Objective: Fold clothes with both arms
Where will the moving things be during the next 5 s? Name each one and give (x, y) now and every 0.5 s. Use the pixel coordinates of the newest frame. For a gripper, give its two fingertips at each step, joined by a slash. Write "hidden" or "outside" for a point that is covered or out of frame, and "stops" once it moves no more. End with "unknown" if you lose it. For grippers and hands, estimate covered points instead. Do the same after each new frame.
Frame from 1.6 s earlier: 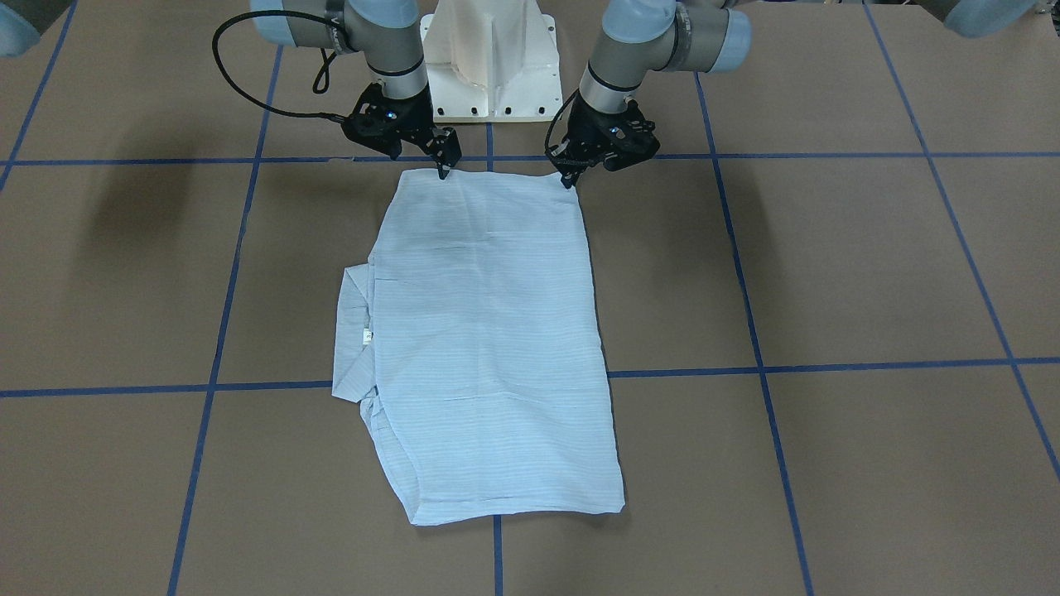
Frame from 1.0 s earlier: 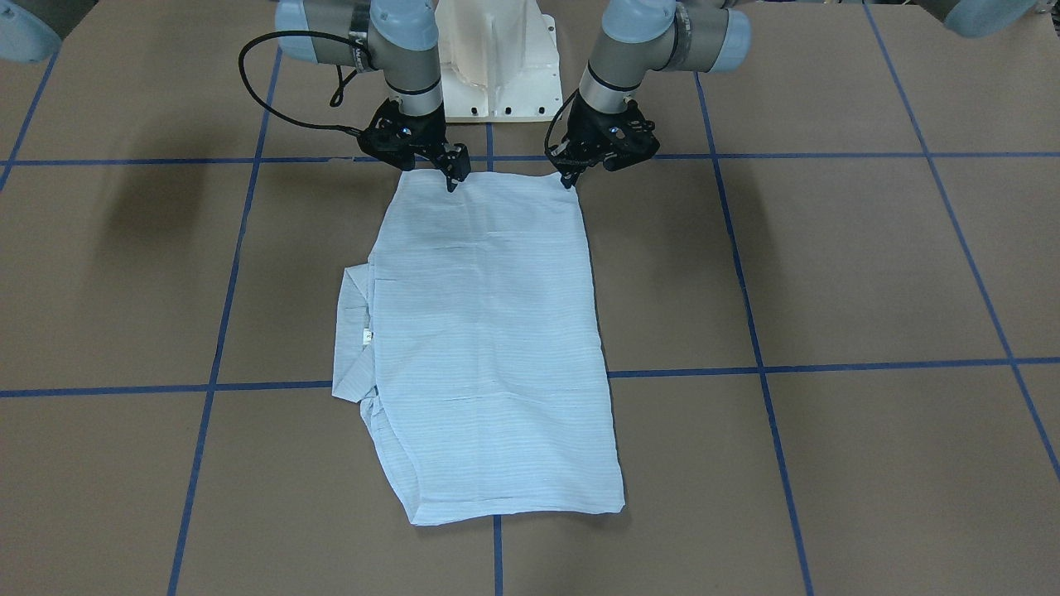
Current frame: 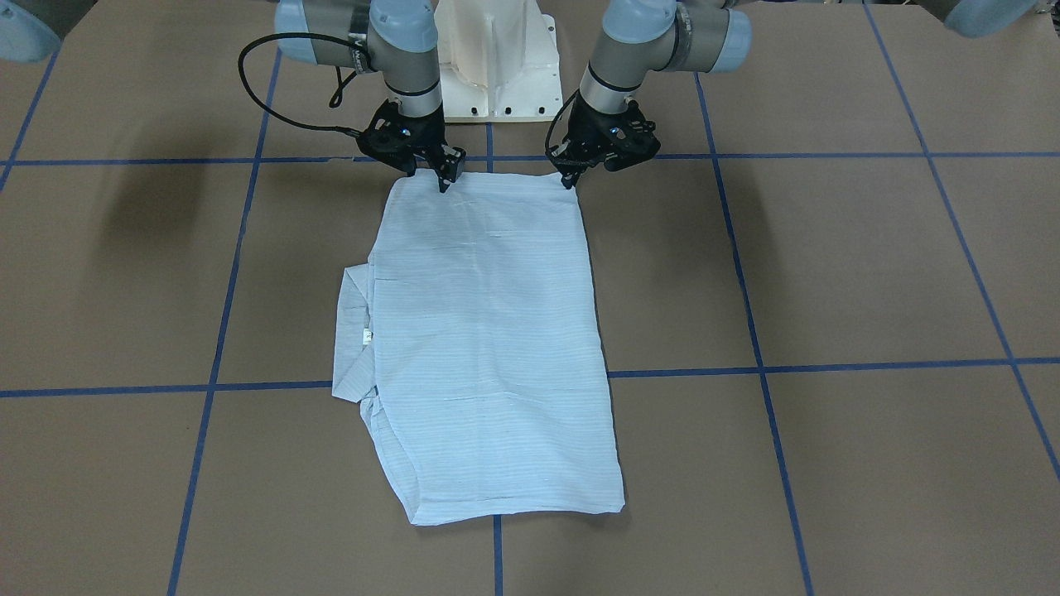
light blue striped shirt: (485, 351) (485, 351) (485, 351) (485, 351) (485, 351) (485, 351) (485, 350) (485, 347) (484, 323) (486, 270) (487, 228)
robot's left gripper: (567, 187)/(566, 187) (567, 187)/(567, 187) (567, 188)/(567, 188) (568, 188)/(568, 188) (568, 189)/(568, 189) (569, 189)/(568, 189) (569, 190)/(569, 190) (566, 186)/(566, 186) (568, 154)/(568, 154) (565, 83)/(565, 83) (556, 42)/(556, 42)
robot's right gripper: (441, 189)/(413, 177) (446, 189)/(403, 169) (446, 189)/(402, 169) (443, 190)/(403, 172) (442, 188)/(408, 172) (441, 188)/(411, 174) (429, 183)/(428, 183) (432, 174)/(431, 174) (428, 157)/(428, 157) (425, 111)/(424, 111) (432, 50)/(431, 50)

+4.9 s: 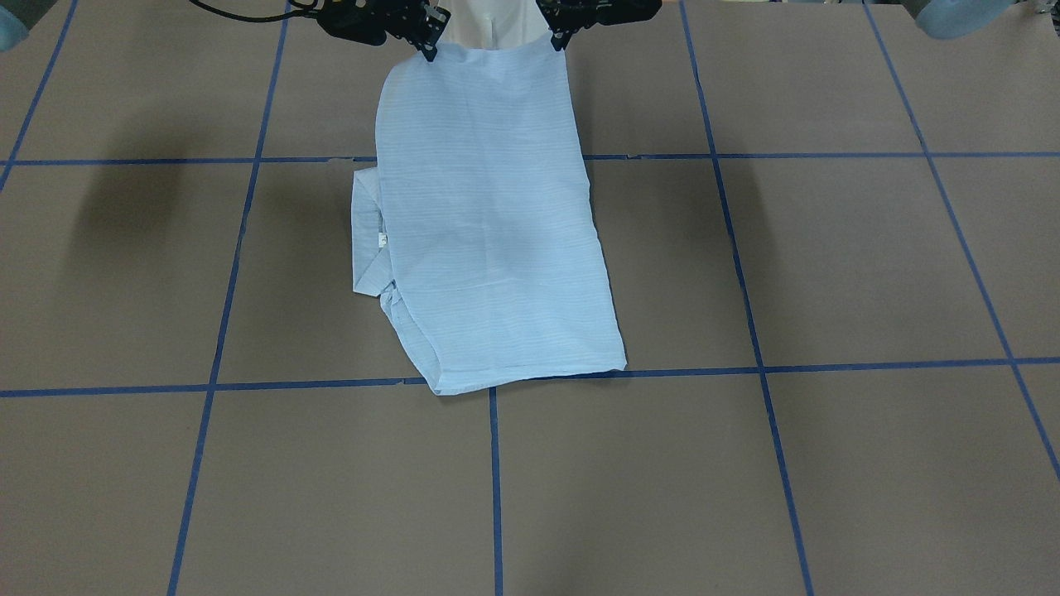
light blue striped shirt: (487, 225) (490, 242) (492, 260) (494, 285) (494, 288) stops
robot's left gripper: (556, 46)/(556, 46) (565, 64)/(565, 64) (588, 149)/(588, 149) (605, 258)/(605, 258) (612, 304)/(612, 305) (619, 306)/(607, 309) (674, 306)/(622, 319) (768, 307)/(709, 314) (1009, 313)/(933, 310) outside outside
robot's right gripper: (431, 54)/(431, 54) (433, 91)/(432, 91) (444, 182)/(443, 181) (461, 295)/(461, 295) (465, 335)/(464, 335) (477, 344)/(458, 339) (501, 350)/(441, 335) (419, 356)/(349, 349) (149, 340)/(55, 351) outside outside

